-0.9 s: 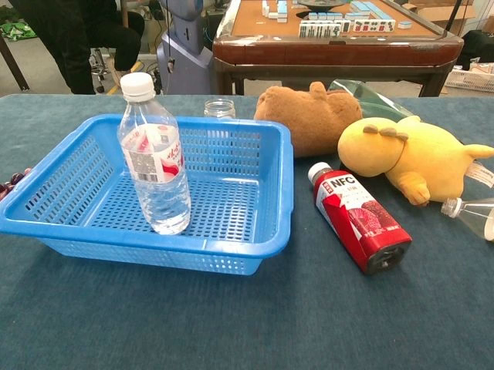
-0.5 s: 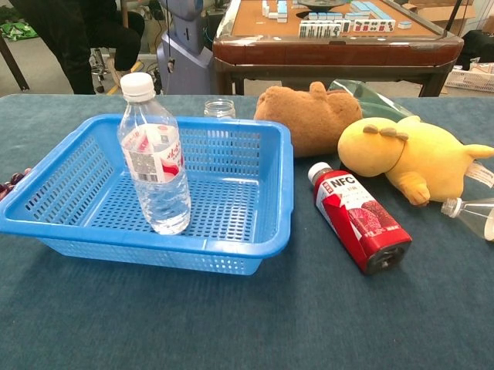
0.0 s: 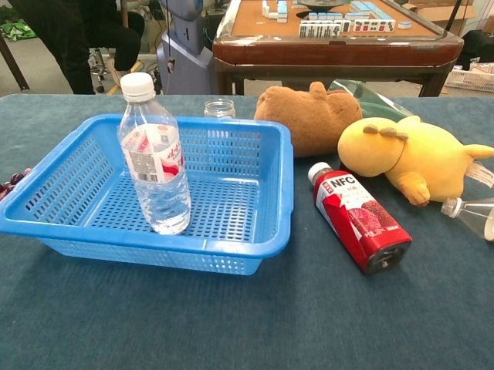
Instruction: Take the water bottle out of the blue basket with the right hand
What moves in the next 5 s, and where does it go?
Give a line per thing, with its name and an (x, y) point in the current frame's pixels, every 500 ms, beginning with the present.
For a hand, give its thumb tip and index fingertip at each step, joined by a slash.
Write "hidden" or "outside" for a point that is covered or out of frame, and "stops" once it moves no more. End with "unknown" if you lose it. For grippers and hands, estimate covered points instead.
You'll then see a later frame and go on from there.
clear water bottle with white cap: (155, 156) (155, 156) (155, 156) (155, 156) (155, 148) (181, 95) (308, 37) (437, 91) (454, 153) (456, 187) (443, 182)
five-fingered robot hand: outside (385, 169)/(333, 94) (254, 172)/(219, 86) (176, 179)/(157, 99) (141, 162)/(138, 100) (141, 113)/(137, 74) outside (438, 74)/(400, 38) (456, 145)/(416, 109) (478, 186)/(433, 129) (492, 183)/(442, 95)

